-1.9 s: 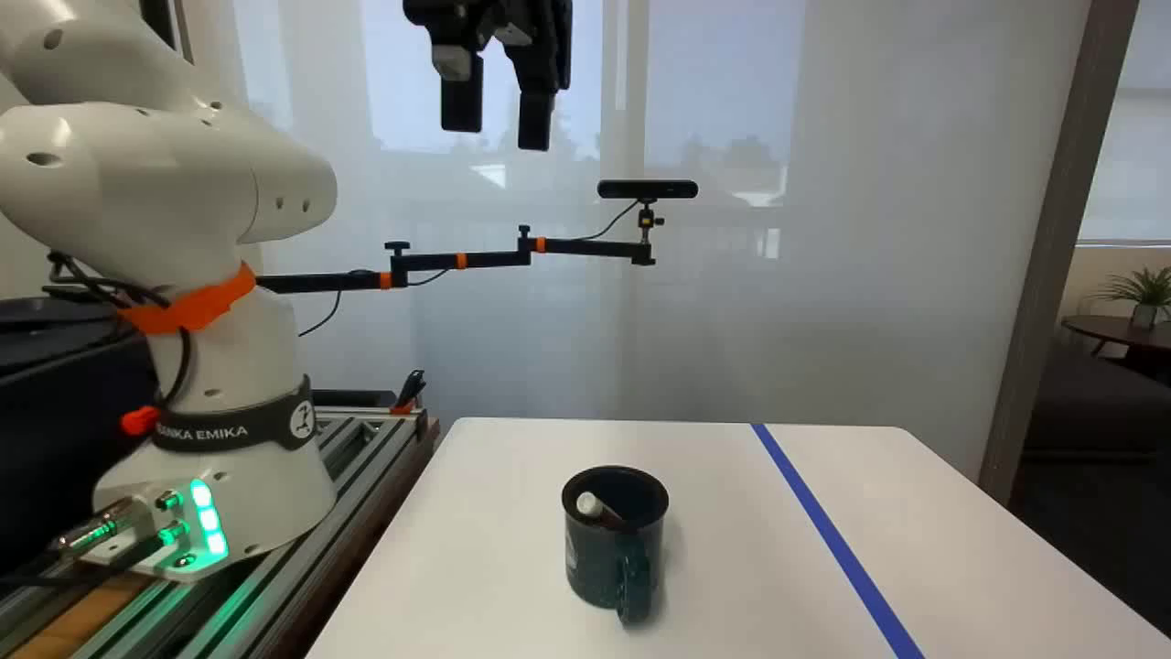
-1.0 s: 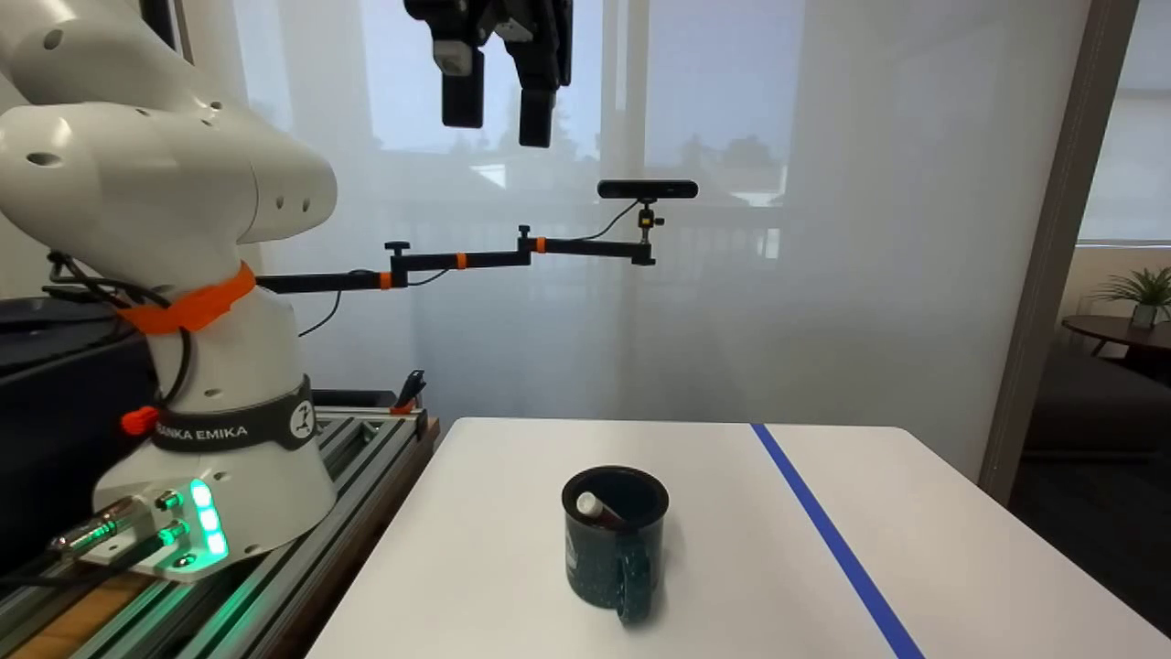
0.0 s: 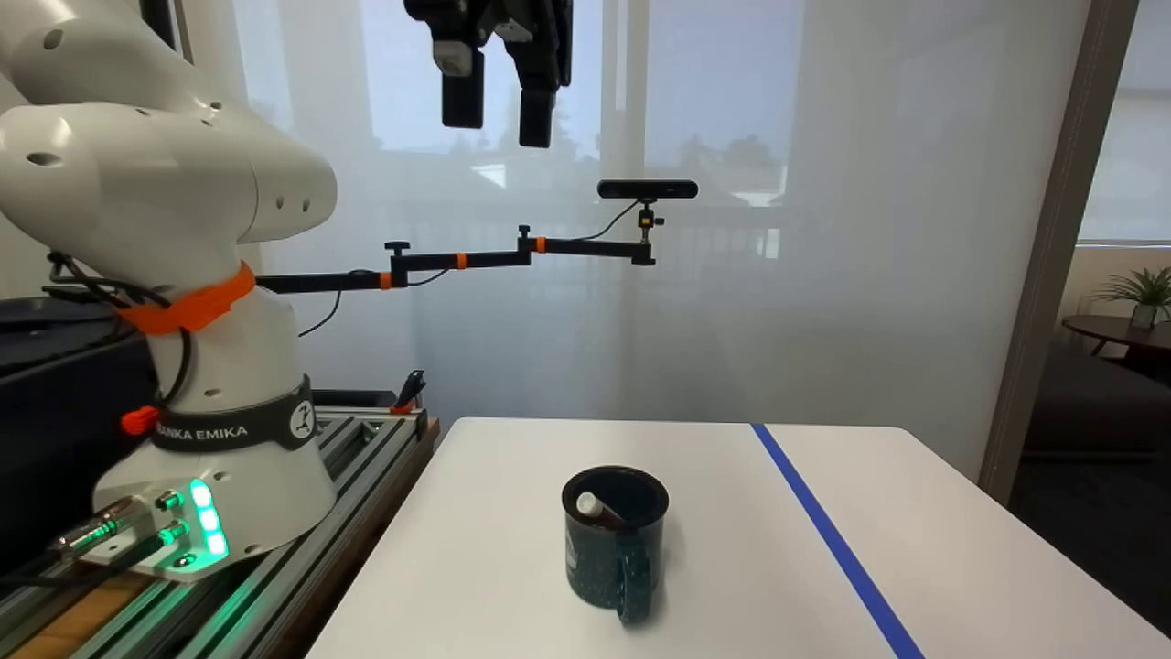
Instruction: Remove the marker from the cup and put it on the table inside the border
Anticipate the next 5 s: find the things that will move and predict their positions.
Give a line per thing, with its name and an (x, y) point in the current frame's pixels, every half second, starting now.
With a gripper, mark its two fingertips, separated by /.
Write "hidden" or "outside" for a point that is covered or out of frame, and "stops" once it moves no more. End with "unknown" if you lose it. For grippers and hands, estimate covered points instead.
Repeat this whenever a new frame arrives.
gripper: (463, 128)/(530, 149) (519, 211)/(557, 217) (563, 300)/(573, 293) (579, 364)/(577, 344) (612, 408)/(596, 381) (637, 440)/(613, 409) (639, 477)/(612, 440) (638, 484)/(613, 450) (624, 497)/(607, 470) (609, 512)/(596, 487) (602, 520)/(588, 492)

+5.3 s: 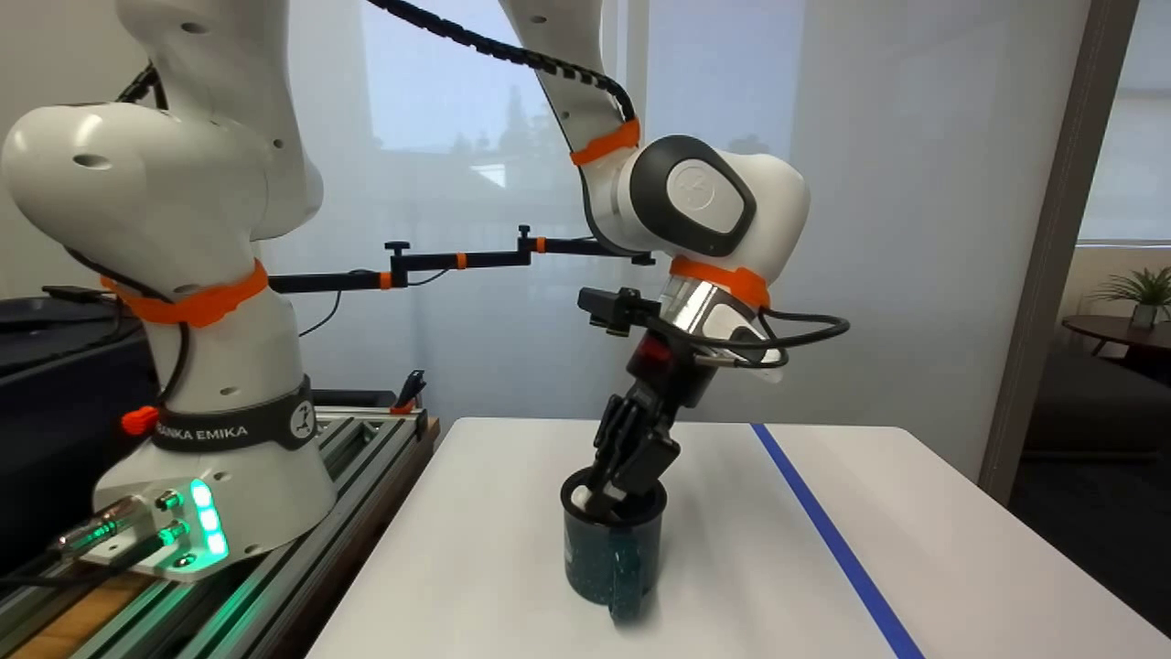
orange marker with white end: (615, 531) (617, 534) (623, 472) (638, 447) (658, 451) (678, 455) (675, 495) (672, 510) (673, 522) stops
gripper: (596, 517)/(588, 503) (592, 515)/(587, 505) (600, 468)/(596, 461) (606, 353)/(602, 351) (633, 363)/(627, 360) (659, 430)/(653, 424) (650, 487)/(644, 479) (644, 500)/(638, 491) (656, 508)/(637, 483) (685, 491)/(654, 459) (702, 440)/(674, 417)

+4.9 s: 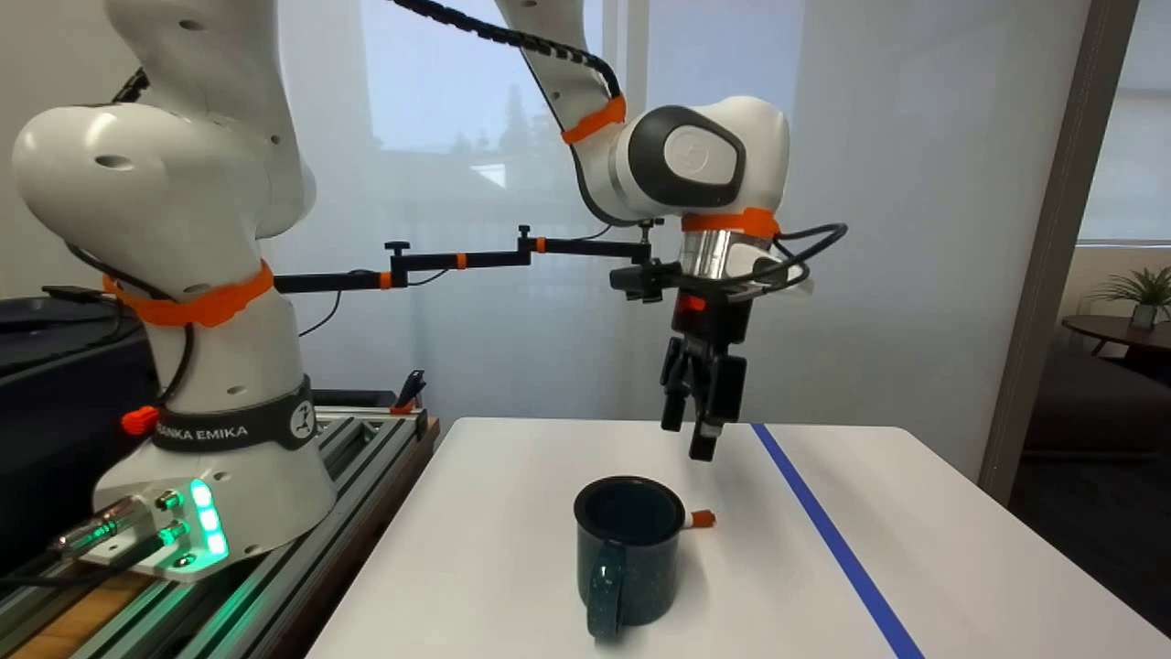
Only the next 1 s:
gripper: (701, 460)/(671, 433) (677, 390)/(660, 375) (670, 392)/(655, 377)

